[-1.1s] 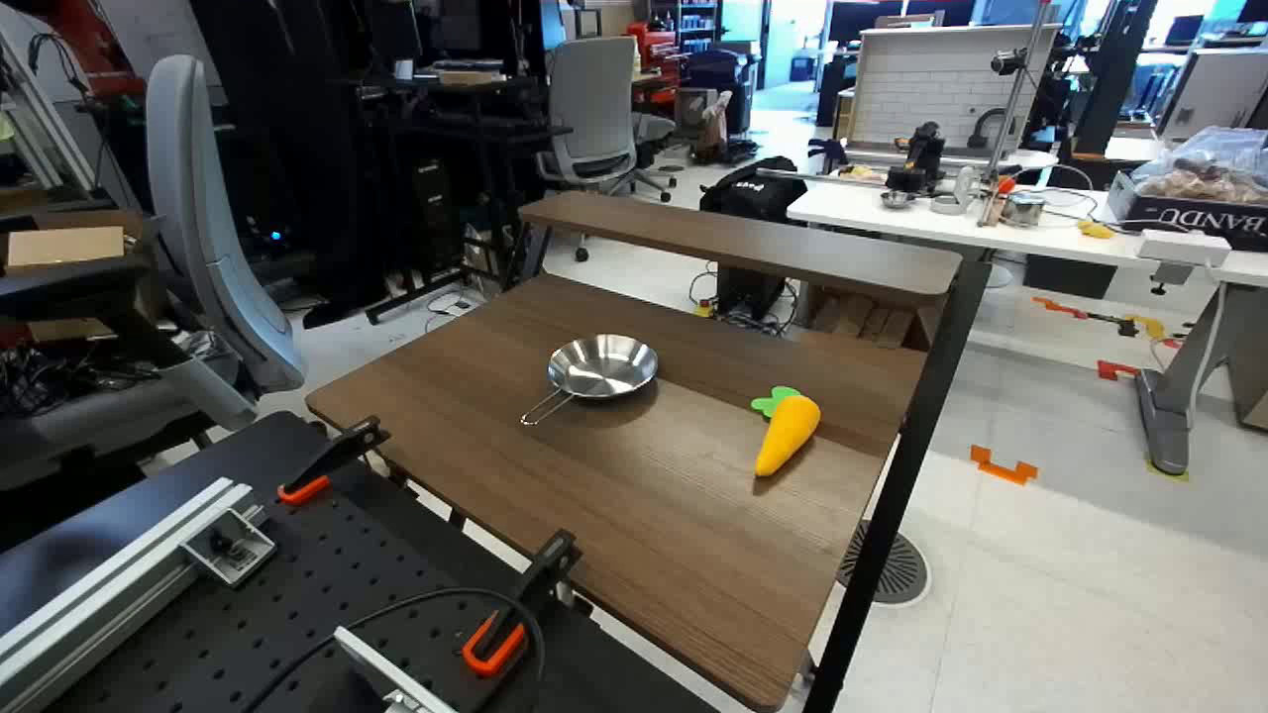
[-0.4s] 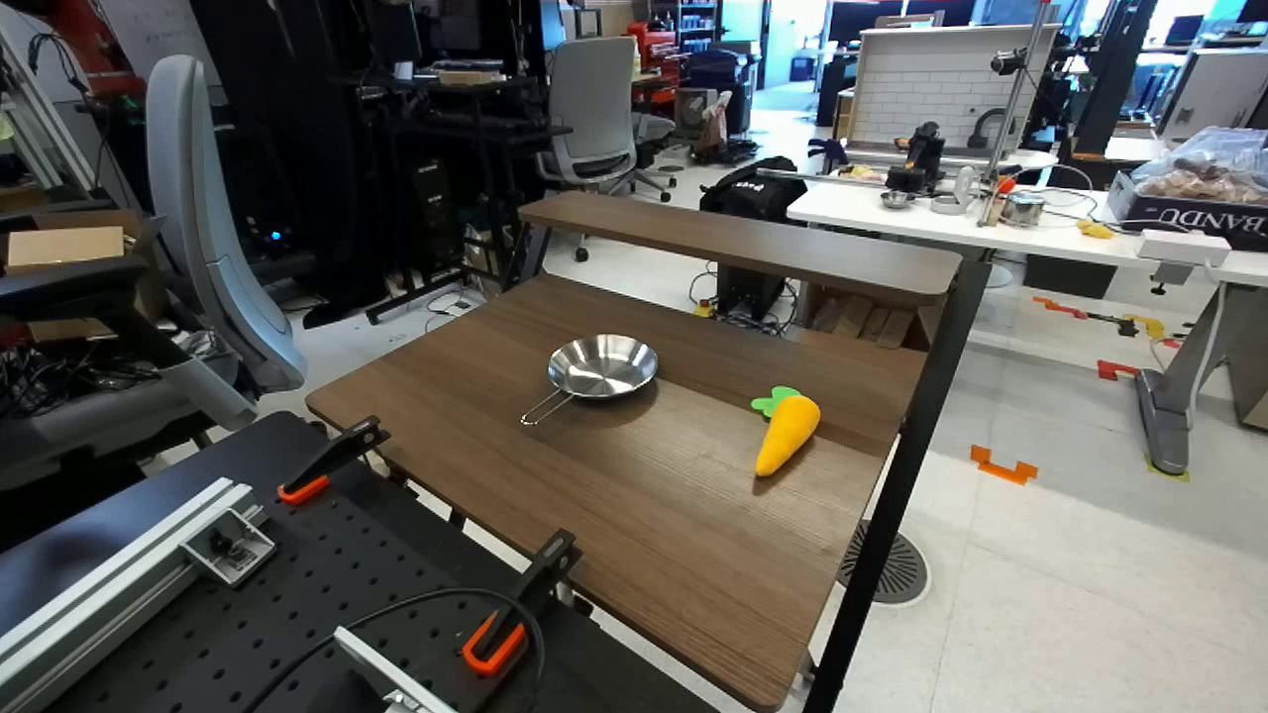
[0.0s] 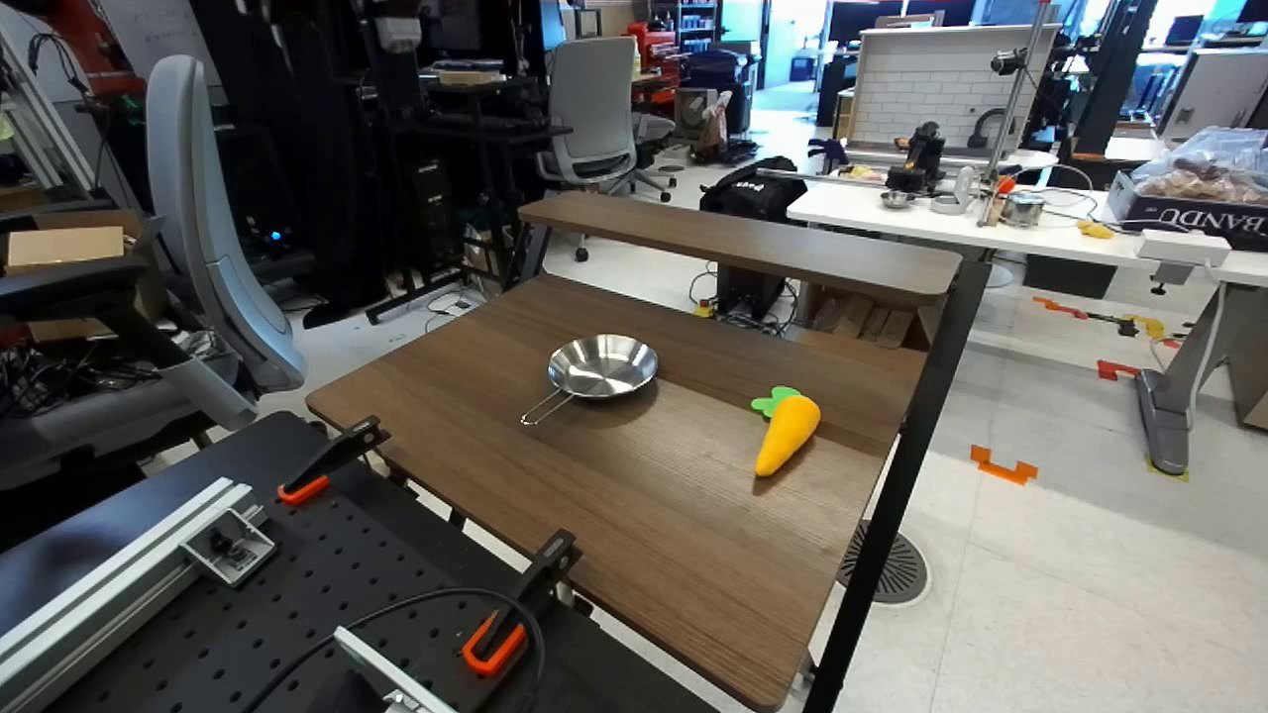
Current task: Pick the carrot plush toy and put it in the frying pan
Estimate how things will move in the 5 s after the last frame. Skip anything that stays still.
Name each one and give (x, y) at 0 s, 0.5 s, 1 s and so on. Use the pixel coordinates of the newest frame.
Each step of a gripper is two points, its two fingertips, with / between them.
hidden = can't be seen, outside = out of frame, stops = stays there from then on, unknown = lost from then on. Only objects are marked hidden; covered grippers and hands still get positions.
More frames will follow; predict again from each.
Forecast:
orange carrot plush toy: (787, 428) (787, 428) (787, 428) (787, 428) (787, 428) (787, 428) (788, 429) (789, 430) (790, 432) (762, 391) (729, 355)
gripper: (403, 99)/(324, 94) (490, 219)/(414, 194) (606, 325)/(533, 287) (722, 369)/(646, 329) (809, 396)/(728, 357) (853, 403)/(767, 370) (847, 424)/(766, 395) (830, 440)/(771, 420) (810, 437)/(795, 433) (798, 414)/(789, 412) (745, 354)/(737, 352)

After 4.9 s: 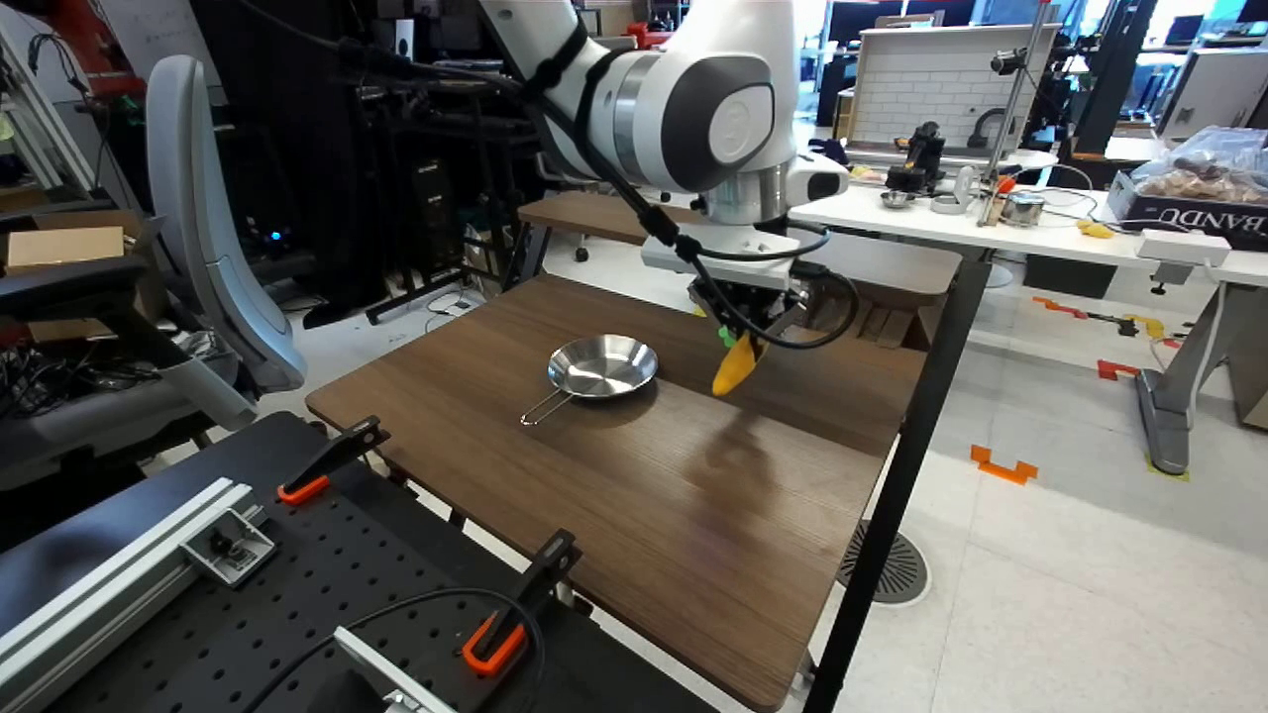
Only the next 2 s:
orange carrot plush toy: (737, 356) (679, 346) (621, 335) (604, 339) (613, 353)
gripper: (754, 361)/(746, 359) (690, 331)/(682, 330) (634, 330)/(627, 329) (611, 338)/(587, 334) (626, 330)/(568, 320)

